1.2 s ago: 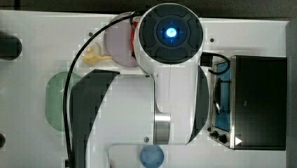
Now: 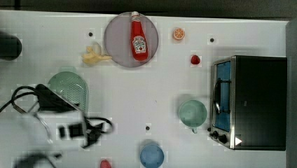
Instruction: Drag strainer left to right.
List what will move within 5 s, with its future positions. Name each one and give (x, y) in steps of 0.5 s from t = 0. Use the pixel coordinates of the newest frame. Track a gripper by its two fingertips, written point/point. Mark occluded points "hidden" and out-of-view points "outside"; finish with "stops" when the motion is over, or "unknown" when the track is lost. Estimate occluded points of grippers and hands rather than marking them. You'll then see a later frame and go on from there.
green oval strainer: (67, 101) (67, 101) (67, 101) (67, 101) (71, 102) (78, 101) (93, 100) (108, 98) (123, 98) (138, 99) (153, 99)
gripper: (94, 128)/(69, 109) (70, 129)/(57, 111) (64, 119)/(58, 99) (78, 116)/(75, 98) (89, 114)/(88, 96) (96, 112)/(96, 94) (109, 112)/(109, 93) (123, 108)/(124, 90) (139, 111)/(141, 94) (150, 109)/(151, 91) (166, 110)/(167, 92)

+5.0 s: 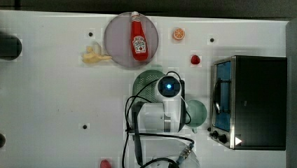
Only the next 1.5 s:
green oval strainer: (152, 99) (164, 100) (165, 101) hidden
gripper: (165, 111)/(165, 92) (175, 113)/(176, 95) (172, 114)/(168, 95) (167, 108)/(156, 83)

